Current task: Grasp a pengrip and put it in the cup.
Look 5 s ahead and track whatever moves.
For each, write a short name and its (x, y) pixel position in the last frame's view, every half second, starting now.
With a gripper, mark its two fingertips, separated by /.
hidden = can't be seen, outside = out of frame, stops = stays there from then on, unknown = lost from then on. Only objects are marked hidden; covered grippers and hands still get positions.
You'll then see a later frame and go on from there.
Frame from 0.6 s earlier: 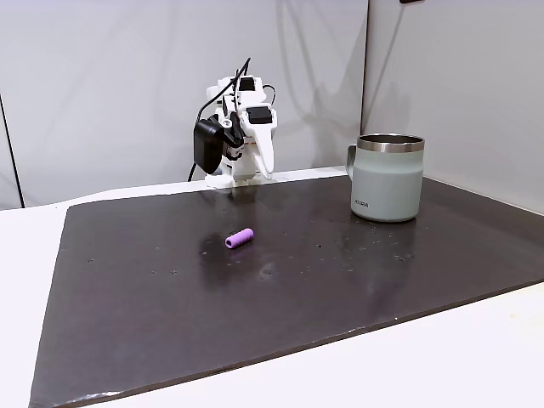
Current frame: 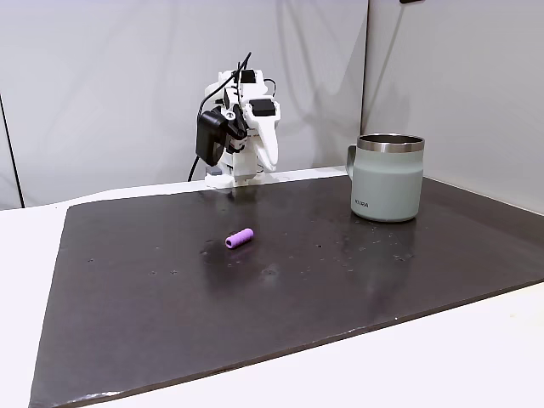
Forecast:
purple pen grip: (240, 238) (240, 238) (240, 238) (240, 238) (240, 238) (240, 238) (234, 238) (230, 213) (269, 165) (325, 127) (367, 101)
white robot gripper: (271, 171)/(275, 165) (279, 171)/(284, 166) (287, 170)/(293, 167) (274, 187)/(282, 188) (250, 208)/(272, 211) (236, 224)/(278, 229) (226, 239)/(251, 244) (222, 216)/(236, 220) (263, 169)/(276, 171) (320, 130)/(333, 131) (361, 104)/(375, 103)

